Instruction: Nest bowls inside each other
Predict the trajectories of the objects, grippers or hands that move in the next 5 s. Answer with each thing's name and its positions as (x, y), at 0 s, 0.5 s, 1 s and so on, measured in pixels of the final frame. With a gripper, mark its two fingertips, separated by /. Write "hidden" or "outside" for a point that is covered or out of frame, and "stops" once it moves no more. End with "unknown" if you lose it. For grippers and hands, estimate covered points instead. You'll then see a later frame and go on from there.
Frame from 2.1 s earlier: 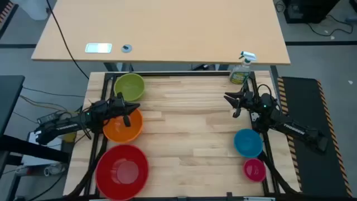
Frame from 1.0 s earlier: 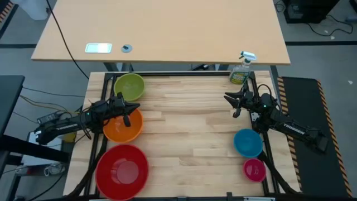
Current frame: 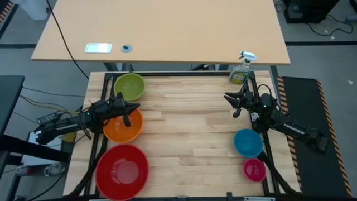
robot's left gripper: (140, 105)/(140, 105) (136, 99)/(136, 99) (115, 90)/(115, 90) (109, 89)/(109, 89) (125, 89)/(125, 89) (129, 97)/(129, 97) (135, 110)/(137, 112) (136, 116)/(137, 119) (136, 119)/(137, 121) (133, 117)/(134, 119) (137, 121)/(139, 124)
robot's right gripper: (224, 96)/(225, 93) (224, 96)/(225, 93) (231, 86)/(232, 84) (221, 78)/(222, 76) (179, 82)/(179, 80) (157, 89)/(156, 87) (153, 99)/(153, 97) (155, 110)/(156, 107) (151, 114)/(152, 111) (145, 119)/(146, 117) (149, 122)/(150, 120)

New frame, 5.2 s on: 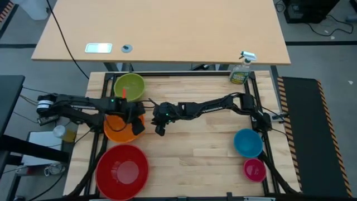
orange bowl: (124, 123) (130, 124) (133, 124) (134, 124) (139, 126) (145, 130) (148, 123) (155, 124) (159, 127) (163, 130) (166, 129)
red bowl: (122, 172) (122, 172) (122, 172) (122, 172) (122, 174) (121, 177) (121, 178) (121, 178) (121, 178) (121, 178) (131, 166)
robot's left gripper: (141, 121)/(142, 124) (147, 119)/(149, 122) (140, 117)/(141, 119) (136, 109)/(137, 113) (133, 115)/(133, 118) (132, 115)/(131, 118) (120, 134)/(119, 137) (120, 146)/(119, 150) (123, 148)/(123, 155) (123, 150)/(123, 153) (122, 142)/(123, 144)
robot's right gripper: (152, 122)/(152, 120) (158, 120)/(159, 117) (151, 113)/(154, 108) (150, 118)/(153, 111) (153, 120)/(155, 116) (154, 115)/(154, 114) (157, 106)/(158, 106) (165, 108)/(165, 108) (166, 110)/(166, 110) (168, 113)/(169, 112) (171, 111)/(171, 111)

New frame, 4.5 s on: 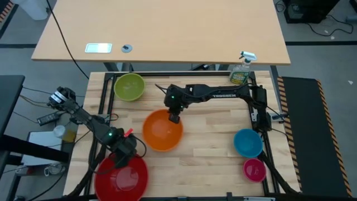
orange bowl: (163, 130) (166, 129) (169, 124) (170, 123) (170, 131) (147, 146) (140, 156) (141, 159) (143, 159) stops
red bowl: (121, 178) (131, 166) (135, 163) (138, 160) (139, 161) (139, 161) (139, 161) (140, 161) (142, 160) stops
robot's left gripper: (123, 150)/(123, 153) (122, 142)/(123, 144) (125, 140)/(126, 142) (127, 137)/(129, 139) (129, 135)/(133, 140) (131, 117)/(132, 122) (128, 116)/(127, 121) (128, 117)/(127, 123) (128, 118)/(127, 124) (128, 119)/(127, 124) (126, 115)/(128, 121)
robot's right gripper: (168, 113)/(169, 112) (171, 111)/(171, 111) (175, 103)/(175, 103) (175, 105)/(175, 104) (173, 111)/(173, 111) (156, 123)/(157, 122) (144, 137)/(145, 136) (149, 139)/(149, 138) (149, 138)/(149, 137) (150, 139)/(150, 136) (150, 132)/(150, 128)

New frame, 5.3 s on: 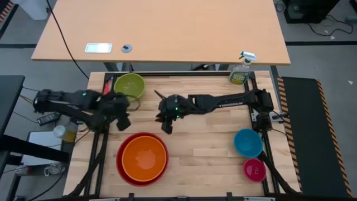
green bowl: (129, 87) (129, 87) (130, 87) (130, 88) (133, 85) (140, 106) (145, 127) (145, 139) (145, 150) (145, 157) (145, 157)
robot's left gripper: (127, 108)/(129, 114) (134, 97)/(137, 102) (135, 95)/(138, 100) (137, 97)/(139, 102) (137, 99)/(137, 99) (135, 111)/(135, 111) (128, 153)/(127, 153) (127, 160)/(126, 160) (132, 161)/(129, 164) (131, 157)/(127, 166) (129, 132)/(129, 139)
robot's right gripper: (156, 120)/(156, 117) (159, 115)/(160, 112) (166, 107)/(166, 103) (166, 108)/(167, 105) (167, 109)/(168, 105) (179, 93)/(180, 89) (180, 88)/(182, 85) (179, 92)/(181, 89) (179, 97)/(180, 94) (199, 120)/(199, 116) (227, 132)/(226, 125)

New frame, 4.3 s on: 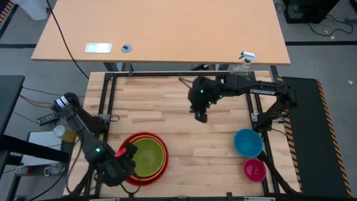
blue bowl: (248, 143) (248, 143) (248, 143) (242, 142) (228, 141) (214, 139) (194, 139) (169, 144) (148, 154) stops
robot's left gripper: (132, 162)/(126, 170) (130, 138)/(130, 146) (129, 130)/(129, 137) (130, 128)/(130, 135) (130, 128)/(130, 134) (130, 127)/(130, 134) (129, 124)/(130, 131) (126, 128)/(126, 135) (124, 128)/(124, 134) (123, 132)/(123, 139) (122, 134)/(121, 140)
robot's right gripper: (190, 113)/(190, 110) (217, 130)/(216, 125) (240, 137)/(237, 129) (238, 139)/(235, 134) (235, 138)/(234, 137) (222, 135)/(222, 135) (190, 126)/(190, 125) (166, 139)/(166, 138) (145, 143)/(145, 143) (151, 146)/(151, 144) (154, 145)/(155, 141)

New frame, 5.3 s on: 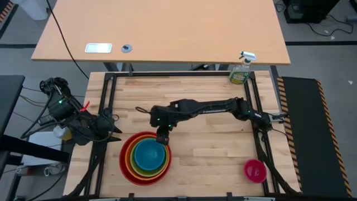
pink bowl: (255, 171) (255, 171) (255, 171) (255, 171) (255, 171) (242, 168) (225, 164) (209, 160) (180, 154) (154, 153) (152, 154)
robot's left gripper: (122, 133)/(121, 140) (122, 133)/(121, 140) (123, 132)/(121, 139) (123, 132)/(122, 139) (124, 130)/(123, 137) (124, 130)/(123, 136) (124, 129)/(124, 135) (124, 127)/(124, 135) stops
robot's right gripper: (157, 136)/(158, 132) (190, 152)/(189, 147) (221, 159)/(220, 154) (248, 165)/(246, 159) (252, 164)/(250, 157) (249, 165)/(248, 160) (239, 166)/(239, 166) (211, 157)/(211, 157) (182, 148)/(182, 148) (153, 146)/(153, 145) (154, 147)/(154, 147)

